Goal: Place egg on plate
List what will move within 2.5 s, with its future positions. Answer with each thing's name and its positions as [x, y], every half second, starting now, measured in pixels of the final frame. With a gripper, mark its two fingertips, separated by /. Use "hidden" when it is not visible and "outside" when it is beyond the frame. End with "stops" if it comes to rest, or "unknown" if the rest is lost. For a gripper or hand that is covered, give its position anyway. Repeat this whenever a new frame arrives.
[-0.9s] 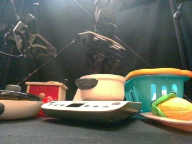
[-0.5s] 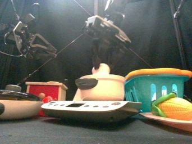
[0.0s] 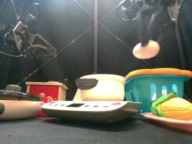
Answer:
white egg: [146, 50] [184, 83] [189, 93] [191, 100] hidden [191, 105]
left gripper: [56, 51]/[56, 56] [56, 52]/[56, 57] [55, 54]/[54, 59] [54, 55]/[53, 61] stops
right gripper: [144, 46]/[151, 48] [187, 78]/[191, 81] [190, 89]/[191, 90] [191, 96]/[191, 97] [191, 93]/[191, 94] [191, 87]/[191, 89]

